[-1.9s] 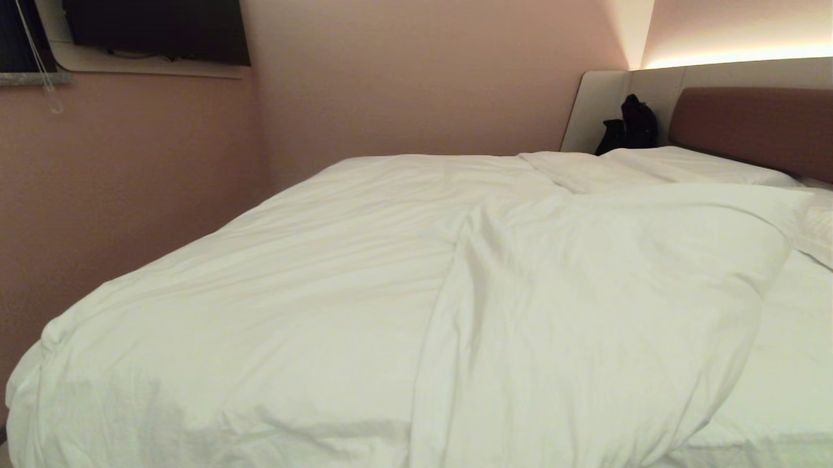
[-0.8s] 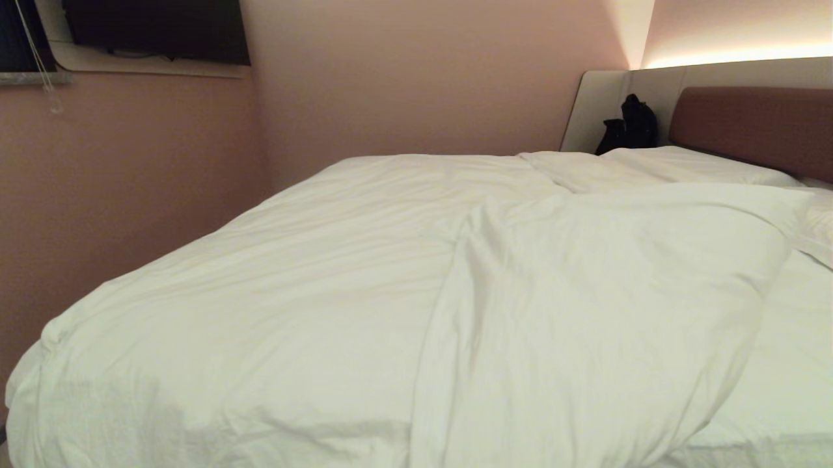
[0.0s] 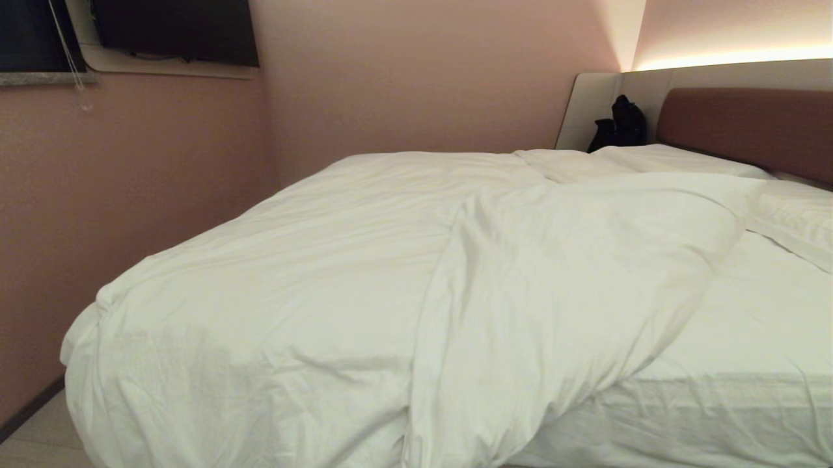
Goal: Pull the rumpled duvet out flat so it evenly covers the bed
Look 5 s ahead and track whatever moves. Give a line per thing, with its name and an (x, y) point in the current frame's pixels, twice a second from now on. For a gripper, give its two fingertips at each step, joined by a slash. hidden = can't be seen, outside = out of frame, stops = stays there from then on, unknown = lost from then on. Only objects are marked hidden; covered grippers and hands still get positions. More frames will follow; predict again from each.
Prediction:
white duvet: (394, 312) (398, 312) (378, 309) (341, 305) (308, 301) (283, 298) (270, 295) (258, 292) stops

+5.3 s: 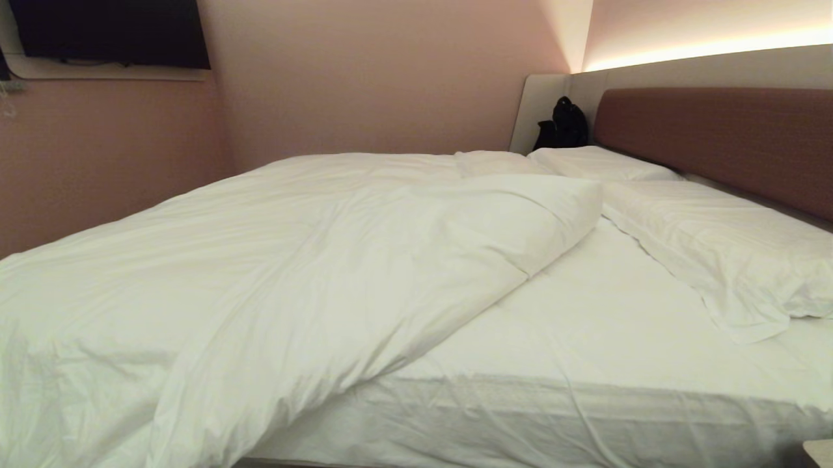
robot's left gripper: outside outside outside outside (76, 281)/(78, 281) (265, 220)/(267, 220) (313, 256)/(314, 256) (332, 255)/(351, 248) (336, 260)/(373, 255) (338, 273)/(382, 271) (343, 295)/(387, 295)

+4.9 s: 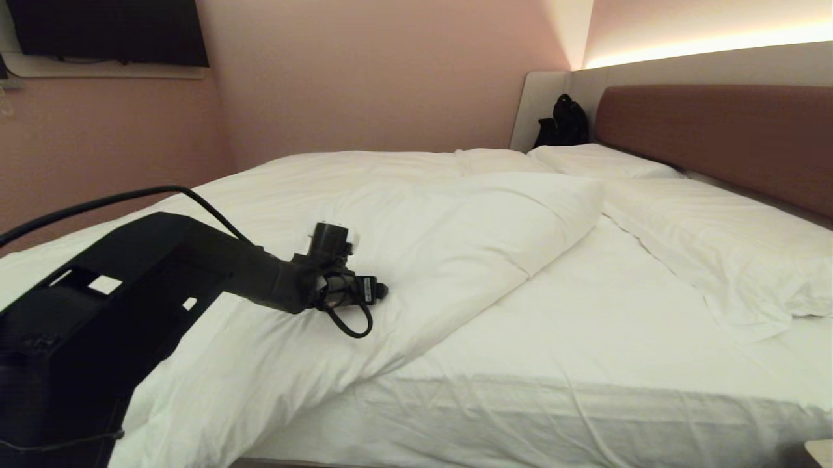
white duvet: (258, 292) (258, 292) (258, 292) (258, 292) (258, 292) (261, 292) (267, 294) (277, 301) (283, 308) stops
robot's left gripper: (343, 290)/(387, 289) (343, 310)/(386, 311) (349, 314)/(379, 315) (359, 312)/(373, 312) (374, 300)/(376, 300) (388, 281)/(391, 281) (424, 285)/(427, 285) (452, 359)/(455, 360) (446, 390)/(450, 392) (439, 392)/(464, 402) (425, 357)/(479, 375)

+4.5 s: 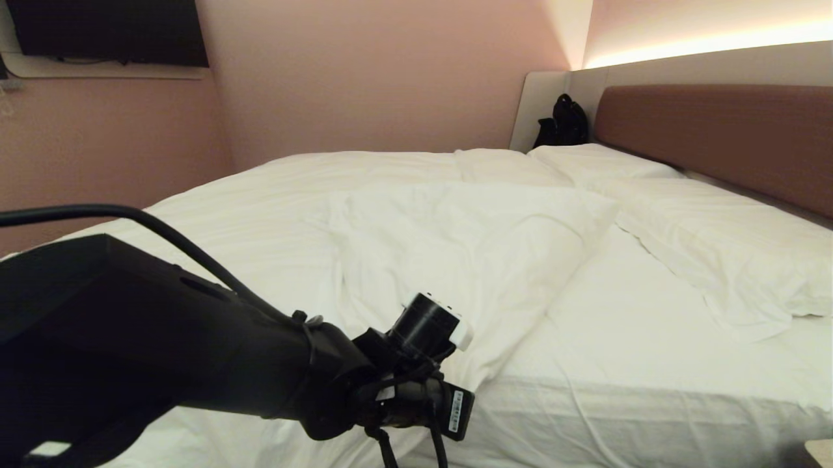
robot's left gripper: (437, 392)/(465, 403) (424, 349)/(479, 367) (374, 249)/(441, 255) (366, 229)/(397, 230) (381, 221)/(383, 221) (388, 239)/(389, 239) (390, 260)/(391, 260) (386, 262)/(396, 262) (376, 262)/(411, 261) (376, 287)/(420, 283) (384, 309)/(429, 306)

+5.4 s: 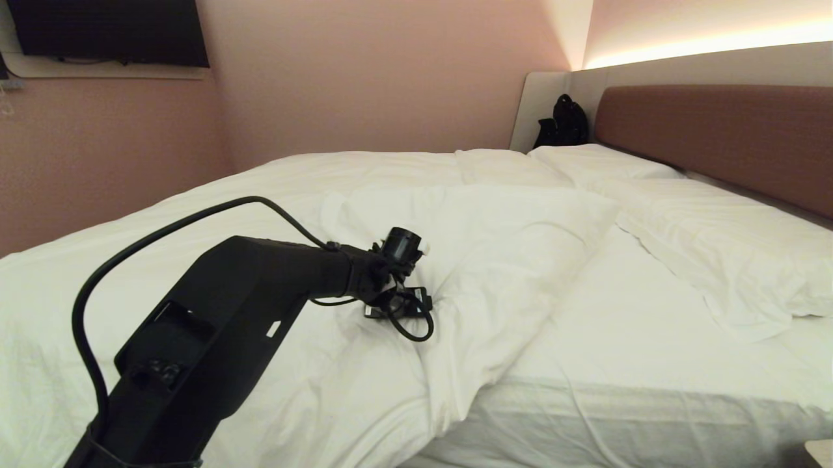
white duvet: (289, 311) (289, 311) (289, 311) (289, 311) (290, 311) (296, 313) (306, 317) (314, 320) (320, 322) stops
robot's left gripper: (388, 313)/(433, 311) (389, 313)/(434, 311) (392, 315)/(437, 313) (403, 316)/(432, 315) (418, 315)/(421, 314) (448, 314)/(451, 314) (502, 337)/(507, 337) (526, 385)/(531, 387) (524, 406)/(552, 414) (519, 392)/(585, 409) (484, 290)/(495, 291)

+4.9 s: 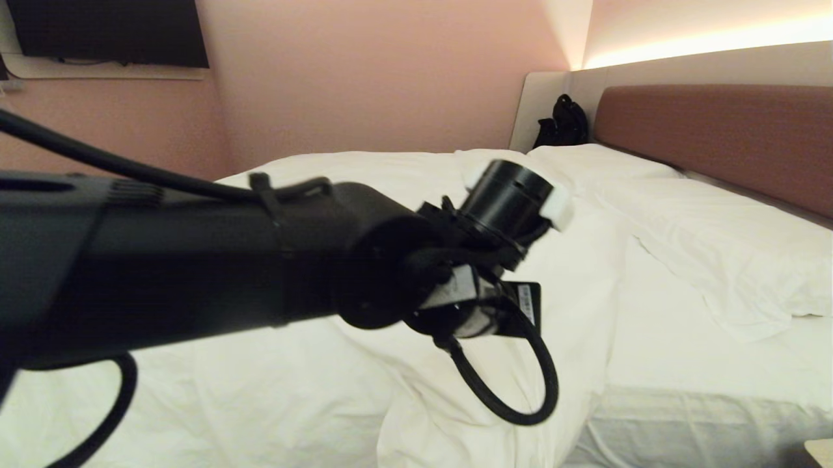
robot's left gripper: (486, 306)/(513, 307) (381, 194)/(383, 194) (144, 151)/(147, 151) outside outside outside outside outside outside stops

